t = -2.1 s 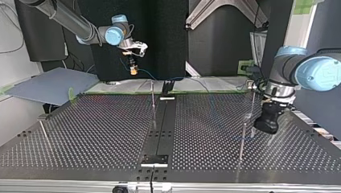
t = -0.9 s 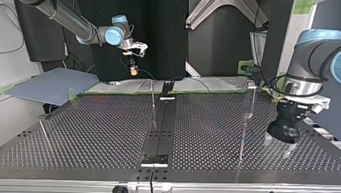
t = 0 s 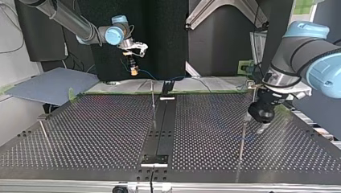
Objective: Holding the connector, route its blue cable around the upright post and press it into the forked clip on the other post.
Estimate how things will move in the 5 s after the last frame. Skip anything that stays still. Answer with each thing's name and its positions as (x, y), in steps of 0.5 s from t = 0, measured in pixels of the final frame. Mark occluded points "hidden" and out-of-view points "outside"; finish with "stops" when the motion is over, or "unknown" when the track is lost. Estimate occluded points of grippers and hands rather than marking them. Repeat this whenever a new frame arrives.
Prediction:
robot's left gripper: (255, 125) (255, 123) (255, 123) (249, 123) (229, 115) (222, 114) (231, 116) (222, 113) (218, 112) (214, 111) (215, 106)

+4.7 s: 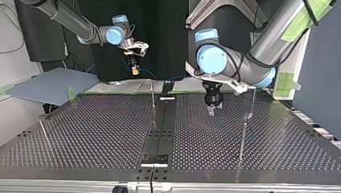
blue cable: (211, 94) (212, 94) (212, 94) (213, 94) (214, 93) (216, 93) (217, 93) (218, 92) (219, 92) (221, 92) (222, 92)
robot's left gripper: (216, 110) (213, 100) (211, 94) (206, 87) (202, 86) (197, 83) (192, 80) (186, 80) (183, 78) stops
robot's right gripper: (138, 73) (139, 72) (139, 72) (139, 73) (140, 72) (141, 72) (142, 72) (142, 72) (142, 72) (145, 72) (145, 72)

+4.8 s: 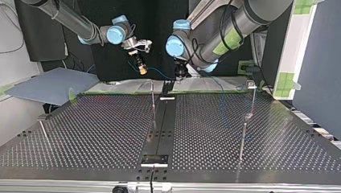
blue cable: (223, 92) (222, 92) (221, 91) (221, 91) (220, 91) (218, 92) (217, 93) (216, 93) (215, 93) (212, 94) (209, 95)
robot's left gripper: (181, 80) (179, 80) (173, 80) (167, 78) (165, 80) (167, 81) (171, 84) (173, 84) (172, 84) (172, 83) (169, 81)

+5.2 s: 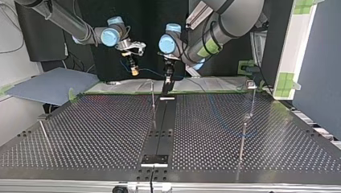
blue cable: (208, 95) (206, 96) (203, 97) (202, 97) (201, 98) (201, 98) (200, 98) (199, 99) (199, 100) stops
robot's left gripper: (168, 80) (166, 80) (165, 80) (165, 81) (165, 81) (165, 81) (163, 83) (162, 84) (163, 85) (162, 89) (162, 94)
robot's right gripper: (138, 73) (134, 76) (132, 77) (130, 80) (128, 81) (128, 82) (126, 83) (124, 83) (124, 84) (124, 85) (122, 88)

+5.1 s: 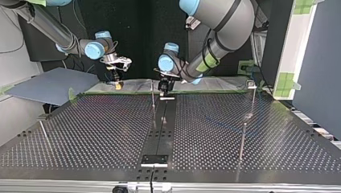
blue cable: (198, 102) (198, 102) (198, 102) (199, 101) (200, 99) (201, 98) stops
robot's left gripper: (162, 95) (162, 94) (164, 90) (163, 83) (165, 87) (164, 84) (159, 83) (159, 80) (158, 79) (158, 78) (160, 77)

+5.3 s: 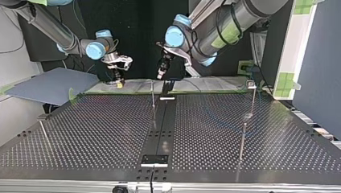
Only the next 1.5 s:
robot's left gripper: (160, 75) (165, 66) (176, 61) (183, 53)

